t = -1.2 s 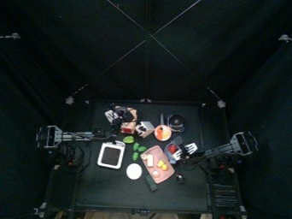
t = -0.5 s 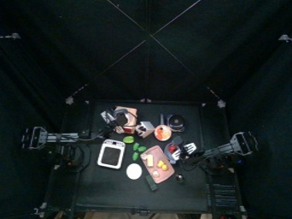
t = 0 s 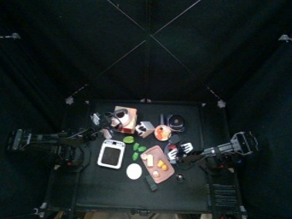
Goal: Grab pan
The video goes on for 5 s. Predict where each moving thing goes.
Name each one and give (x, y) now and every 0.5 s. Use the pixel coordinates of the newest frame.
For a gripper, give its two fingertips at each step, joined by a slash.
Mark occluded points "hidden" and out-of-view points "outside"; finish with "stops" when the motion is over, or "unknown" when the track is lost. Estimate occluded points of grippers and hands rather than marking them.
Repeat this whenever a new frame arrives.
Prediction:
robot's left gripper: (113, 117)/(119, 128) (111, 125)/(115, 136) (112, 135)/(114, 145) (114, 137)/(115, 148) stops
robot's right gripper: (170, 148)/(179, 144) (161, 155)/(169, 149) (154, 151)/(161, 145) (153, 143)/(156, 139) (160, 134)/(166, 134) (165, 136)/(173, 136) (166, 136)/(175, 135) (166, 136)/(175, 135) (167, 135)/(172, 135) (168, 134)/(169, 134) (168, 130)/(169, 130)

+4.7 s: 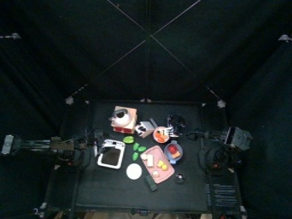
pink pan with toy food: (161, 133) (161, 128) (161, 128) (155, 141) (151, 152) (142, 155) (138, 157) (137, 156) stops
robot's left gripper: (114, 138)/(115, 148) (114, 138)/(115, 148) (114, 138)/(115, 149) (117, 143)/(116, 154) (124, 142)/(123, 154) (130, 142)/(130, 153) (132, 143)/(133, 154) (134, 144)/(135, 155) (134, 147)/(135, 152) stops
robot's right gripper: (168, 133)/(168, 133) (168, 130)/(169, 130) (168, 130)/(168, 130) (162, 140)/(163, 140) (159, 150)/(159, 150) (149, 153)/(149, 153) (145, 153)/(145, 152) (144, 152)/(145, 152) stops

